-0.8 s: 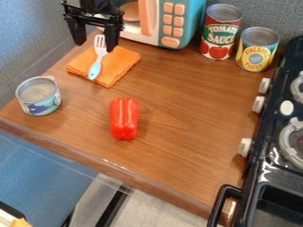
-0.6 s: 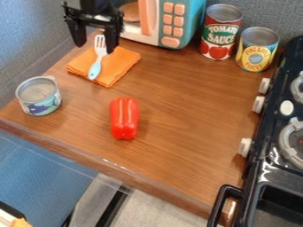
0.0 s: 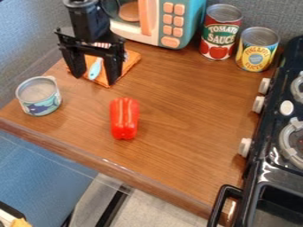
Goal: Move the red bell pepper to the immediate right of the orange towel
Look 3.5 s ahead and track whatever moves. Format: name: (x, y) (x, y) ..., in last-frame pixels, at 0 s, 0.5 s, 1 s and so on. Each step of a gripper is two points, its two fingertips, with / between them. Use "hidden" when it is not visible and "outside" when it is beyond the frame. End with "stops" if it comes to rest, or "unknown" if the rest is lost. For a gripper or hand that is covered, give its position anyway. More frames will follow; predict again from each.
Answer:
red bell pepper: (125, 118) (125, 118) (124, 118) (124, 117) (139, 85) (158, 68) (166, 68) (166, 68)
black robot gripper: (78, 77)/(111, 85) (92, 103)/(127, 112) (102, 124)/(136, 133) (106, 134)/(136, 142) (122, 100)/(149, 110) (142, 81)/(166, 90) (150, 81)/(173, 89) (148, 81)/(174, 90)

